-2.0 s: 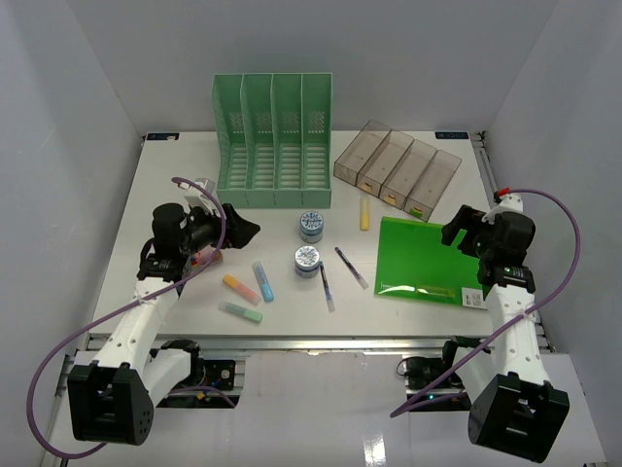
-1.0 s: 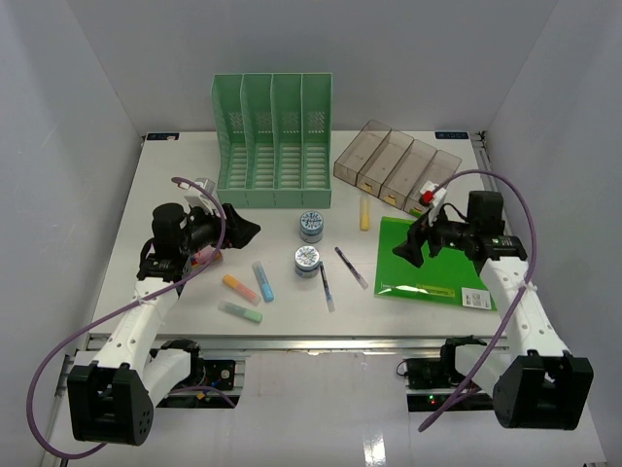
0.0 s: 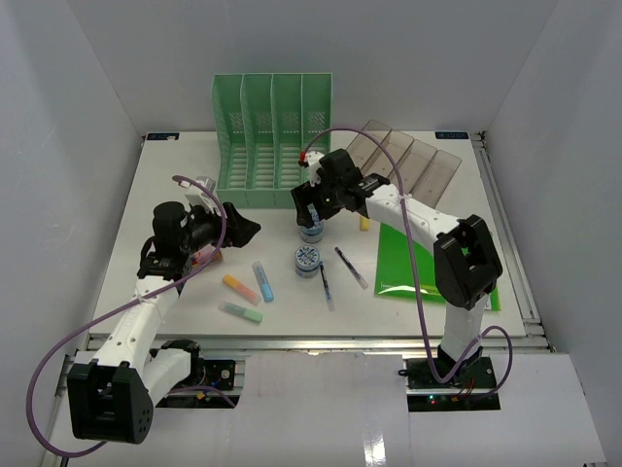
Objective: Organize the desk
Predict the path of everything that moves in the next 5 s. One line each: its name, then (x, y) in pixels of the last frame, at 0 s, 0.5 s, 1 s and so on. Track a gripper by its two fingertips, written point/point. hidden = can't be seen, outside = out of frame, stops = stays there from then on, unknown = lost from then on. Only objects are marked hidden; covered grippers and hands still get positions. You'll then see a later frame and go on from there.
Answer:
blue patterned-lid jar: (311, 227) (311, 227) (311, 227) (312, 227) (326, 212) (383, 173) (438, 170) (439, 170) (435, 180) stops
robot's left gripper: (236, 222)/(259, 225) (236, 222)/(259, 225) (236, 222)/(259, 225) (236, 222)/(259, 225) (236, 222)/(259, 225) (238, 223)/(261, 227) (240, 225)/(262, 228) (242, 226)/(264, 230) (257, 235)/(277, 239) (284, 240)/(308, 245) (298, 247)/(327, 254)
robot's right gripper: (299, 222)/(321, 209) (299, 227)/(321, 213) (301, 227)/(325, 212) (304, 228)/(321, 216) (312, 213)/(327, 199) (418, 162)/(442, 158) (433, 165)/(456, 165) (431, 166)/(453, 167) (425, 165)/(453, 164) (398, 214)/(412, 198) (400, 237)/(410, 218)

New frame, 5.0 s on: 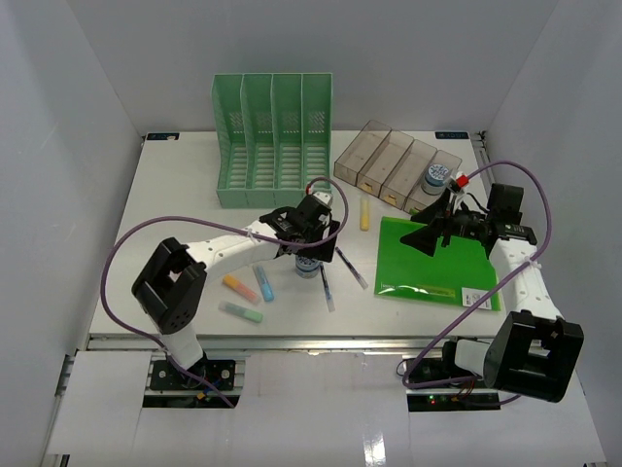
blue patterned-lid jar: (307, 262) (308, 261) (327, 247) (409, 196) (426, 181) (428, 181) (425, 189) (428, 192) stops
robot's left gripper: (298, 247)/(327, 254) (294, 255)/(321, 265) (316, 238)/(339, 246) (397, 185)/(418, 193) (415, 181)/(435, 187) (419, 176)/(438, 181) (415, 183)/(434, 189) (414, 182)/(438, 190) (400, 161)/(428, 173) (302, 204)/(329, 216) (261, 238)/(290, 250)
robot's right gripper: (400, 237)/(410, 218) (404, 237)/(414, 218) (412, 236)/(422, 218) (429, 233)/(442, 217) (442, 233)/(456, 218) (447, 233)/(460, 221) (450, 232)/(461, 221) (448, 235)/(460, 223) (437, 237)/(450, 219) (383, 249)/(397, 222) (344, 257)/(357, 240)

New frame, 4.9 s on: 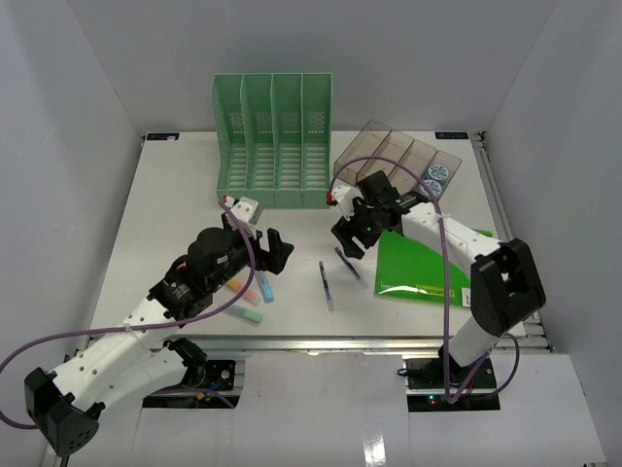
dark purple pen: (351, 268) (351, 268) (351, 268) (353, 266) (357, 245) (380, 206) (403, 168) (405, 179) stops
robot's left gripper: (263, 233)/(292, 245) (257, 239)/(287, 251) (256, 238)/(285, 250) (256, 239)/(285, 251) (258, 240)/(287, 252) (283, 256)/(307, 267) (293, 269)/(316, 273) (301, 265)/(324, 266) (310, 261)/(330, 261) (316, 269)/(331, 269) (327, 269)/(327, 269)
robot's right gripper: (346, 254)/(359, 236) (342, 265)/(355, 252) (343, 265)/(348, 259) (346, 261)/(347, 260) (348, 238)/(349, 237) (389, 148)/(390, 148) (413, 149)/(414, 149) (405, 159)/(413, 163) (388, 170)/(405, 172) (387, 217)/(401, 208) (396, 212)/(409, 201)

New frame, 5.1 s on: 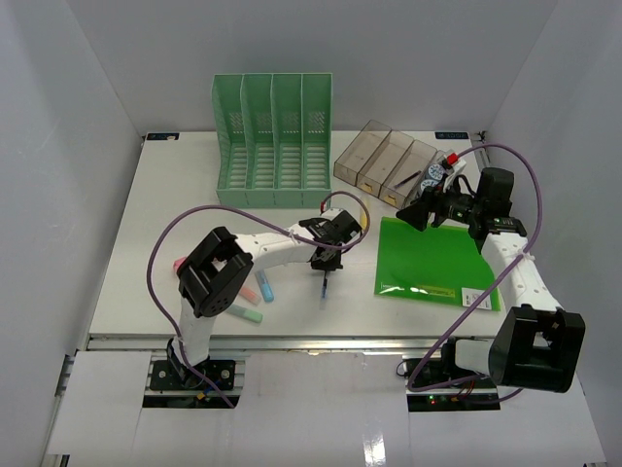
blue pen: (325, 284) (341, 270) (375, 188) (399, 167) (397, 161) (402, 180) (408, 187) hidden (408, 187) (408, 187) hidden
robot's left gripper: (328, 268)/(328, 268) (347, 249)/(347, 249) (384, 161)/(384, 161) (402, 142)/(402, 142) (398, 146)/(398, 146) (393, 157)/(416, 169) (366, 134)/(396, 147) (253, 211)/(283, 221) (239, 229)/(271, 238) stops
robot's right gripper: (397, 212)/(410, 202) (394, 223)/(404, 209) (428, 213)/(447, 202) (436, 210)/(454, 200) (437, 211)/(454, 201) (436, 212)/(453, 202) (408, 216)/(424, 202) (348, 221)/(368, 207) (347, 228)/(371, 219) (355, 220)/(371, 216) (360, 220)/(366, 219)

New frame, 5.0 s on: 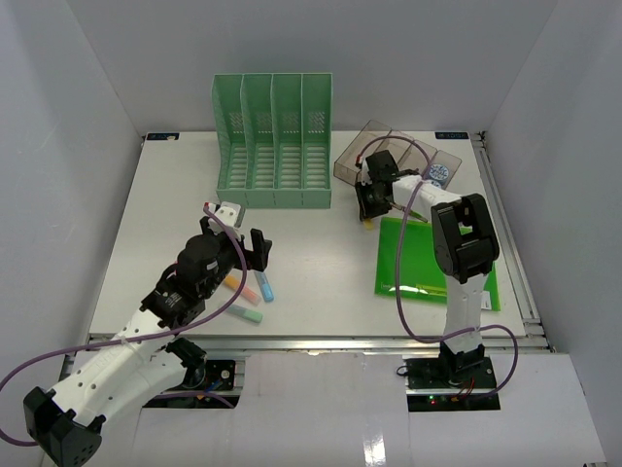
yellow highlighter: (366, 212) (379, 172) (387, 152) (387, 154) (377, 173) stops
blue highlighter: (263, 281) (263, 281) (263, 281) (263, 281) (263, 281) (263, 281) (263, 281) (266, 281) (278, 273) (330, 210) (369, 169)
robot's left gripper: (238, 232)/(270, 241) (238, 232)/(269, 241) (239, 233)/(270, 242) (240, 236)/(271, 245) (240, 237)/(271, 246) (250, 246)/(279, 246) (249, 270)/(271, 260) (255, 274)/(268, 269) (268, 265)/(276, 263) (329, 197)/(336, 198) (372, 155)/(377, 159)
robot's right gripper: (361, 219)/(367, 217) (360, 180)/(366, 179) (384, 156)/(390, 157) (383, 155)/(393, 159) (375, 163)/(390, 167) (373, 223)/(382, 207) (388, 229)/(402, 209) (392, 226)/(406, 207) (395, 226)/(408, 206) (399, 224)/(413, 205) (403, 222)/(418, 204)

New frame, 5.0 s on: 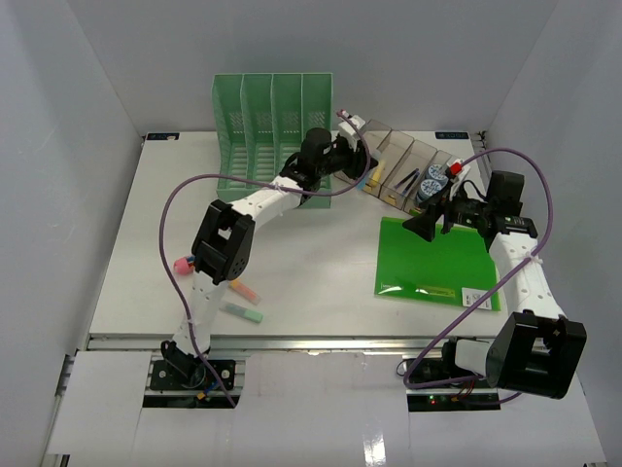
blue highlighter: (368, 171) (378, 140) (377, 147) (381, 158) (386, 169) stops
orange highlighter: (241, 289) (241, 289) (241, 289) (241, 289) (241, 289) (241, 289) (241, 289) (243, 285) (249, 279) (278, 261) (354, 163)
robot's left gripper: (371, 157)/(376, 161) (378, 126)/(383, 130) (375, 137)/(381, 140) (375, 148)/(391, 158) (349, 127)/(373, 138) (245, 204)/(275, 211) (194, 243)/(223, 243) (181, 246)/(210, 245) stops
robot's right gripper: (403, 222)/(418, 204) (408, 221)/(424, 204) (410, 220)/(426, 203) (413, 220)/(429, 204) (413, 222)/(429, 206) (339, 262)/(344, 239) (244, 278)/(254, 255) (234, 298)/(246, 278) (239, 289)/(247, 278) (277, 262)/(281, 256) (353, 169)/(360, 166)

